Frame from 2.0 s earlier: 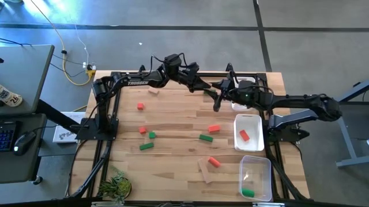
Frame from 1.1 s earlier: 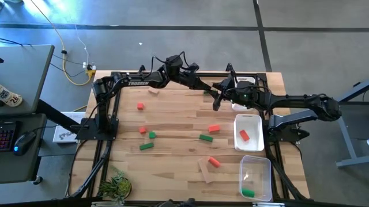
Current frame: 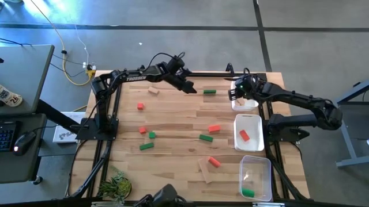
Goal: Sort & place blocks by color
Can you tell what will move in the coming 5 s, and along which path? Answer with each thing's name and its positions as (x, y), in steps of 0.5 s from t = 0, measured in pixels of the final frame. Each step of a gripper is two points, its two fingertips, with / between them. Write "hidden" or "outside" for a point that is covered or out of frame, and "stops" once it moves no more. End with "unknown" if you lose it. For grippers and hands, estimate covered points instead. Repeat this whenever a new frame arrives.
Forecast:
red cube: (140, 106) (140, 106) (140, 106) (140, 106) (140, 106) (140, 106) (140, 106) (140, 106) (154, 102) (168, 97) (182, 92)
robot's left gripper: (193, 91)/(196, 93) (180, 96)/(185, 100) (168, 87)/(174, 91) (149, 89)/(156, 93) (140, 102)/(148, 105) (137, 105)/(145, 107) (137, 106)/(145, 107) (137, 105)/(145, 106) (142, 105)/(145, 106) (170, 105)/(172, 105) (185, 91)/(185, 90)
robot's right gripper: (237, 91)/(240, 90) (239, 92)/(245, 90) (238, 90)/(244, 89) (236, 90)/(241, 89) (236, 90)/(241, 88) (234, 92)/(239, 90) (233, 92)/(238, 91) (233, 93)/(238, 91) (230, 93)/(234, 91) (217, 94)/(219, 92) (207, 88)/(209, 84)

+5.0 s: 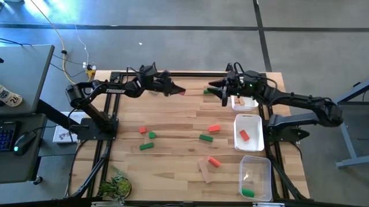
red cube: (182, 92) (186, 84) (188, 82) (188, 81) (188, 80) (188, 80) (189, 81) (192, 83) (194, 84) hidden hidden
robot's left gripper: (185, 91)/(185, 90) (191, 83)/(190, 82) (192, 80)/(192, 78) (192, 80)/(192, 79) (191, 78)/(190, 76) (191, 79)/(191, 77) (191, 79)/(191, 77) (192, 79)/(192, 78) (192, 79)/(191, 81) (191, 83)/(191, 85) (190, 86)/(190, 89)
robot's right gripper: (207, 88)/(209, 84) (207, 82)/(209, 77) (202, 83)/(204, 76) (193, 82)/(195, 75) (190, 84)/(192, 77) (187, 83)/(189, 76) (188, 81)/(189, 77) (189, 84)/(191, 80) (197, 94)/(200, 91) (213, 115)/(216, 112) (233, 126)/(236, 124)

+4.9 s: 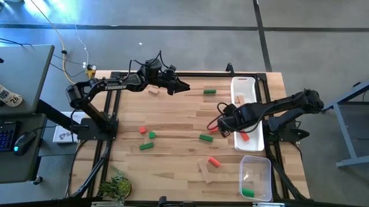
robot's left gripper: (190, 86)/(190, 89) (190, 87)/(190, 89) (189, 92)/(190, 96) (180, 85)/(183, 92) (172, 86)/(177, 92) (162, 100)/(167, 106) (160, 113)/(165, 119) (160, 111)/(165, 118) (160, 109)/(165, 117) (160, 104)/(164, 112) (153, 88)/(157, 96)
robot's right gripper: (231, 124)/(234, 122) (242, 135)/(246, 134) (241, 138)/(248, 136) (228, 131)/(235, 128) (210, 128)/(215, 123) (205, 131)/(209, 124) (203, 139)/(204, 131) (200, 138)/(201, 130) (201, 139)/(202, 132) (203, 139)/(204, 134) (203, 139)/(204, 137)

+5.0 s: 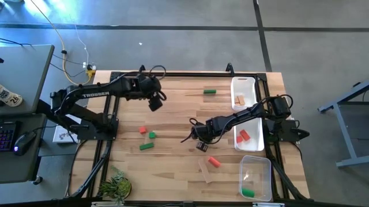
robot's left gripper: (153, 88)/(157, 96) (147, 85)/(152, 92) (147, 85)/(152, 92) (149, 84)/(155, 91) (149, 85)/(155, 90) (149, 84)/(155, 90) (149, 83)/(154, 90) (147, 79)/(150, 86) (148, 77)/(152, 84) (147, 78)/(152, 85) (143, 83)/(148, 89)
robot's right gripper: (203, 139)/(204, 137) (201, 141)/(203, 138) (217, 148)/(219, 145) (234, 161)/(236, 159) (248, 173)/(250, 171) (255, 177)/(259, 175) (249, 173)/(254, 171) (239, 157)/(245, 156) (220, 144)/(225, 143) (203, 151)/(208, 150) (203, 162)/(208, 160)

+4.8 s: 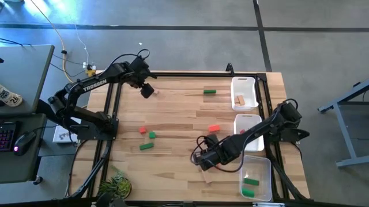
long wooden block: (205, 171) (205, 171) hidden hidden hidden hidden hidden hidden hidden hidden (228, 97)
red cylinder: (214, 162) hidden hidden hidden hidden hidden hidden (217, 160) (222, 155) (227, 149) (231, 146)
robot's left gripper: (143, 83)/(148, 89) (142, 83)/(148, 89) (142, 83)/(148, 89) (142, 83)/(148, 89) (143, 83)/(149, 88) (144, 82)/(150, 86) (148, 78)/(154, 83) (151, 76)/(157, 82) (152, 76)/(157, 82) (151, 76)/(156, 83) (156, 70)/(161, 76)
robot's right gripper: (203, 157)/(208, 156) (202, 164)/(207, 162) (199, 170)/(207, 168) (200, 175)/(208, 172) (202, 176)/(210, 173) (207, 173)/(210, 171) (204, 171)/(207, 170) (205, 157)/(209, 156) (205, 134)/(208, 132) (210, 111)/(213, 109) (233, 98)/(236, 96)

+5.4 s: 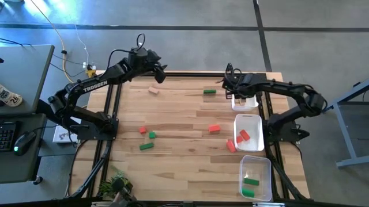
robot's left gripper: (161, 59)/(166, 65) (163, 59)/(168, 66) (164, 71)/(168, 78) (154, 84)/(158, 92) (143, 102)/(147, 109) (142, 113)/(148, 119) (143, 123)/(148, 130) (142, 124)/(145, 132) (138, 125)/(140, 134) (139, 129)/(142, 137) (142, 125)/(145, 133)
robot's right gripper: (240, 95)/(244, 94) (240, 95)/(246, 95) (231, 95)/(237, 95) (212, 96)/(217, 96) (210, 100)/(215, 100) (208, 110)/(212, 109) stops

